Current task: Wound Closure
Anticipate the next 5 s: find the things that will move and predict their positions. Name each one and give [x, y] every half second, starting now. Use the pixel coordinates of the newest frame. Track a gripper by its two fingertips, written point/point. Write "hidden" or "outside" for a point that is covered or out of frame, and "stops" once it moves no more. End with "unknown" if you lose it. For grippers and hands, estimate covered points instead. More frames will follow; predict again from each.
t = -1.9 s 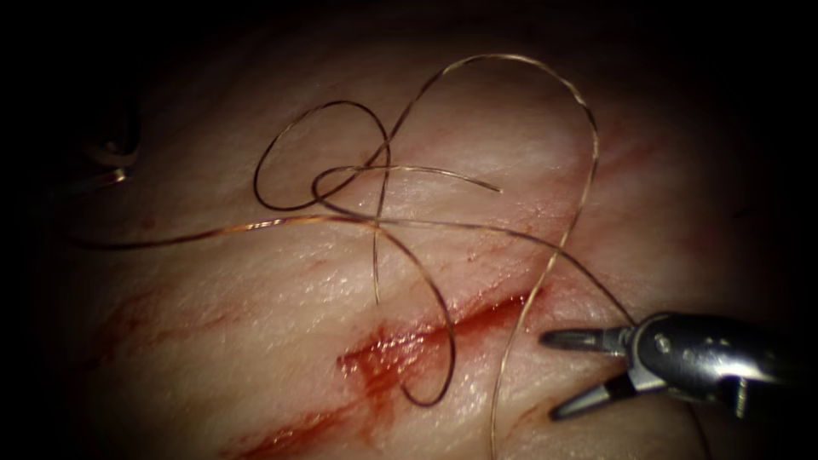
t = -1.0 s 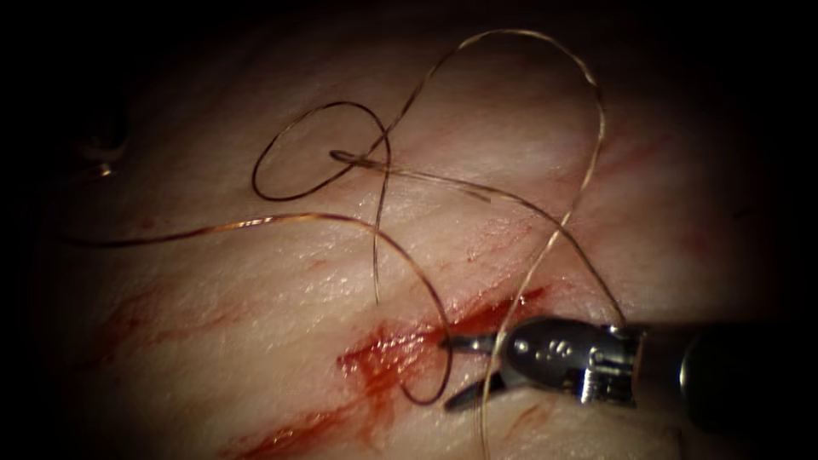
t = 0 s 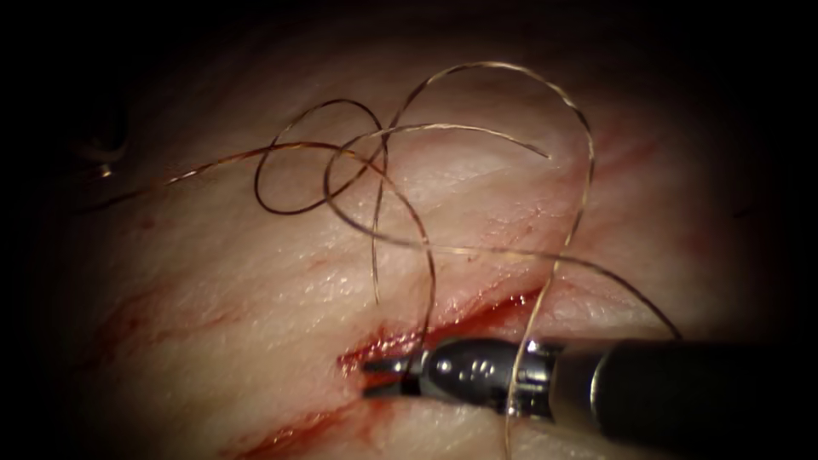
brown suture thread: [404, 208] [390, 249] [390, 322] [366, 298] [347, 278] [346, 275] [345, 271] [346, 258] [386, 238] [406, 236] [308, 250]
curved suture needle: [116, 141] [116, 141] [128, 148] [128, 185] [130, 215] [141, 219] [141, 215] [130, 208] stops
left gripper: [109, 164]/[111, 171] [109, 164]/[111, 171] [123, 170]/[127, 179] [124, 208]/[128, 221] [128, 239]/[132, 256] [140, 241]/[144, 258] [140, 236]/[144, 252] [129, 228]/[132, 243] stops
right gripper: [362, 367]/[363, 392] [429, 443]/[432, 455] outside outside outside outside [439, 359]/[444, 427] [373, 382]/[376, 427] [368, 390]/[369, 408] outside outside

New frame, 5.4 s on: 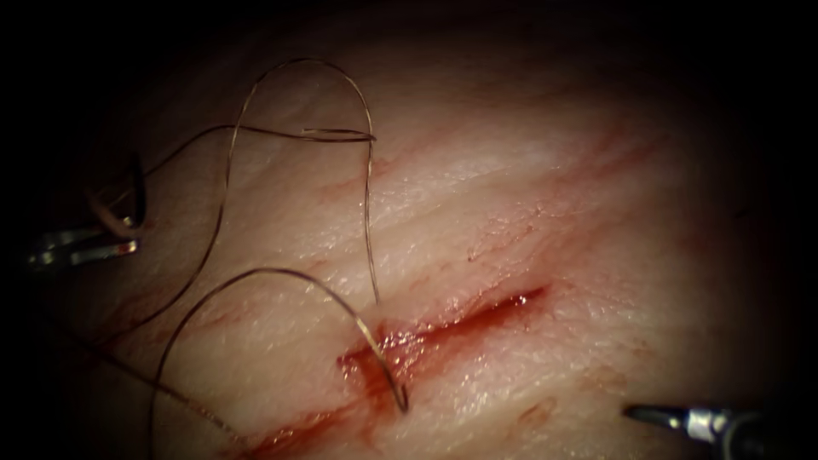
brown suture thread: [230, 262] [230, 262] [230, 257] [263, 284] [307, 291] [326, 220] [337, 223] [339, 224] [330, 226] [336, 224] [342, 228]
right gripper: [624, 410]/[633, 458] [445, 384]/[447, 448] [367, 379]/[367, 407] [414, 444]/[415, 447] outside outside outside [463, 376]/[464, 455] [392, 354]/[394, 423] [373, 369]/[375, 408] [395, 411]/[397, 425]

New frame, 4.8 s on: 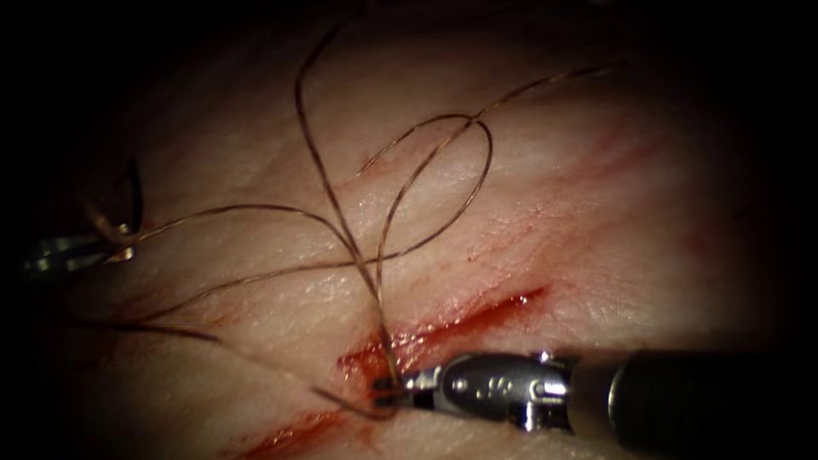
brown suture thread: [343, 222] [340, 236] [390, 236] [397, 246] [397, 246] [395, 245] [395, 245] [391, 240] [394, 234] [437, 248] [434, 251]
right gripper: [372, 385]/[373, 402] [429, 451]/[432, 458] outside outside [648, 396]/[649, 458] [540, 373]/[538, 445] [434, 360]/[435, 428] [389, 367]/[391, 416] [381, 386]/[381, 402] outside outside

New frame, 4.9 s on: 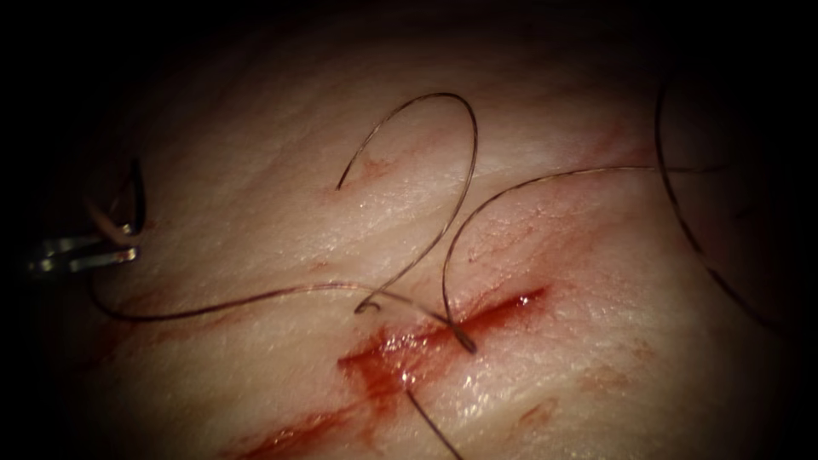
brown suture thread: [435, 250] [430, 254] [399, 258] [373, 271] [358, 269] [342, 267] [327, 266] [312, 261] [320, 258] [316, 261] [294, 262]
curved suture needle: [134, 221] [134, 221] [136, 222] [138, 222] [134, 237] [131, 252] [121, 257] [87, 238] [96, 239] [101, 241] [101, 244]
left gripper: [133, 240]/[137, 256] [133, 240]/[137, 256] [134, 241]/[138, 256] [137, 240]/[141, 256] [135, 252]/[140, 269] [134, 263]/[139, 282] [128, 263]/[132, 284] [93, 250]/[97, 263] [102, 245]/[106, 264] [106, 249]/[111, 267] [106, 252]/[111, 271]
right gripper: outside outside outside outside outside outside outside [363, 390]/[367, 455] [435, 377]/[432, 442] [409, 368]/[409, 433] [396, 394]/[396, 411]

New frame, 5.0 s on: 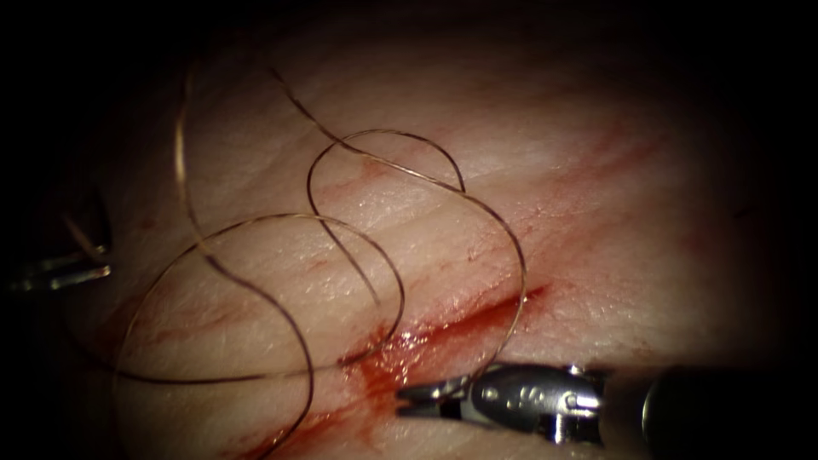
brown suture thread: [294, 262] [300, 275] [322, 306] [339, 322] [366, 312] [358, 286] [361, 293] [373, 297] [388, 287] [401, 284] [383, 291]
curved suture needle: [101, 244] [102, 244] [105, 244] [107, 243] [127, 195] [104, 165] [124, 194] [117, 195] [116, 187] [129, 184] [122, 189]
left gripper: [106, 252]/[111, 271] [107, 252]/[112, 271] [110, 252]/[115, 271] [111, 250]/[116, 268] [137, 198]/[141, 218] [111, 170]/[119, 187] [142, 203]/[149, 241] [175, 198]/[199, 315] [255, 164]/[283, 279] [343, 149]/[367, 250] [283, 153]/[300, 235]
right gripper: [396, 394]/[396, 411] [410, 457]/[412, 458] outside outside outside outside outside outside outside outside outside

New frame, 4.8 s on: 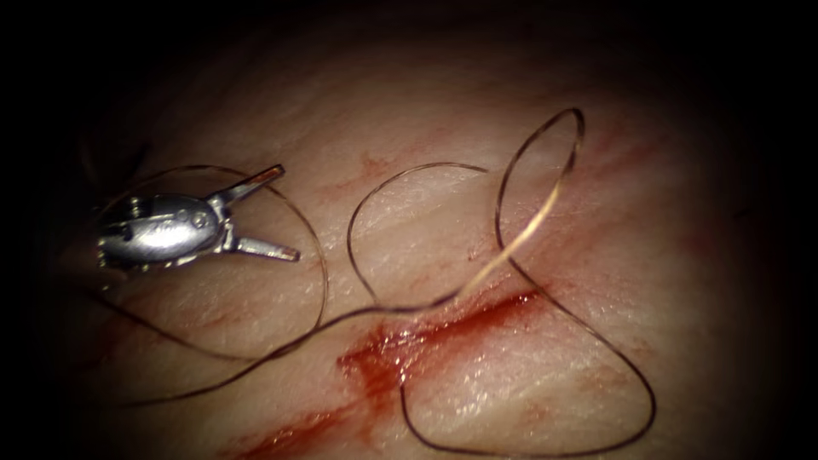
brown suture thread: [389, 289] [376, 295] [363, 301] [355, 304] [356, 309] [358, 321] [359, 333] [362, 325] [367, 286] [367, 257] [350, 263]
curved suture needle: [123, 188] [120, 190] [117, 193] [116, 194] [118, 194] [119, 194] [120, 194] [121, 202] [123, 222] [124, 238] hidden
left gripper: [282, 169]/[299, 257] [283, 129]/[301, 203] [284, 89]/[302, 150] [323, 88]/[333, 153] [397, 142]/[396, 217] [442, 192]/[440, 243] [486, 242]/[485, 269] [474, 239]/[473, 252] [377, 155]/[377, 170] [306, 94]/[307, 111] [339, 126]/[339, 140]
right gripper: outside outside outside outside outside outside outside outside outside [569, 259]/[557, 321] [452, 296]/[445, 334]

